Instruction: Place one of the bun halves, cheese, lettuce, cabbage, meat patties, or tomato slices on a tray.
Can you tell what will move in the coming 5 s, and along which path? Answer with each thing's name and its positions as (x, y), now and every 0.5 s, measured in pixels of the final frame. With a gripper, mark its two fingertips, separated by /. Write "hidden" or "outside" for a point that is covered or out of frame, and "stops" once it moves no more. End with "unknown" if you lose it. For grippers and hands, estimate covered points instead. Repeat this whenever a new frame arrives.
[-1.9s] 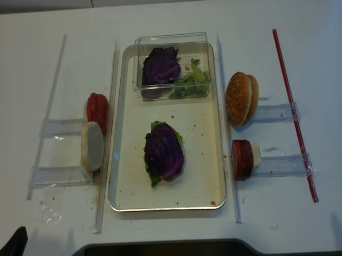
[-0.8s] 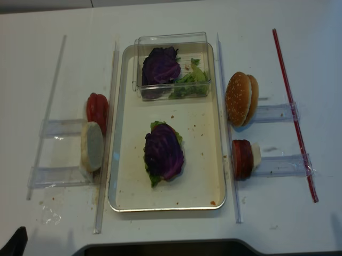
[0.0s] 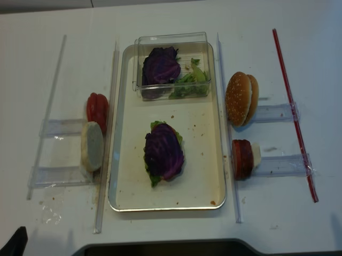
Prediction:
right gripper: outside outside outside outside outside (325, 113)/(341, 126) (313, 100)/(332, 110) (299, 83)/(319, 91) (283, 71)/(306, 77) (269, 62)/(296, 70) (253, 57)/(279, 67)

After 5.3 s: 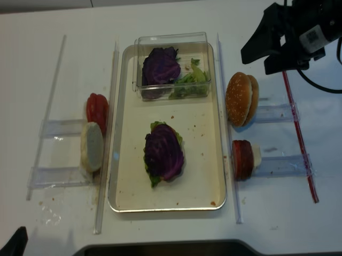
right gripper: (243, 57)/(266, 68) (234, 66)/(255, 73) (233, 71)/(254, 74) (236, 76)/(255, 79) (236, 85)/(252, 87) (234, 91)/(253, 92) (236, 91)/(251, 91) (237, 92)/(249, 92) (237, 92)/(248, 91) stops

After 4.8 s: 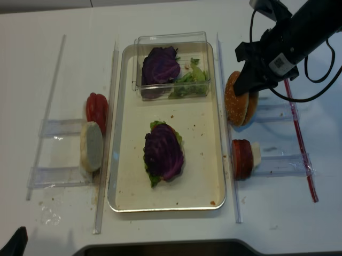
sesame bun top: (237, 98) (235, 95) (231, 90) (223, 96) (213, 104) (204, 113) (194, 112) (184, 111) (168, 126) (163, 131) (161, 137)
right gripper: (236, 92)/(247, 91) (236, 88)/(247, 87) (231, 82)/(243, 82) (224, 88)/(236, 90) (217, 96)/(228, 101) (210, 104)/(221, 110) (200, 102)/(211, 109) (190, 100)/(201, 109) (174, 113)/(184, 122) (169, 118)/(179, 127) (167, 125)/(177, 132)

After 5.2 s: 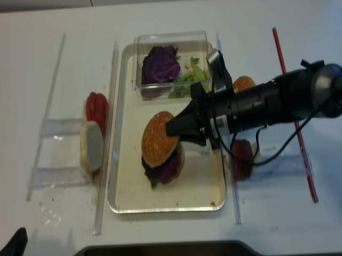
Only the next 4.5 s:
right gripper: (167, 129)/(177, 135) (164, 124)/(180, 140) (164, 126)/(181, 138) (170, 132)/(186, 138) (173, 125)/(190, 128) (175, 112)/(194, 115) (182, 105)/(203, 107) (212, 105)/(234, 100) (248, 100)/(272, 91) (259, 97)/(284, 86)

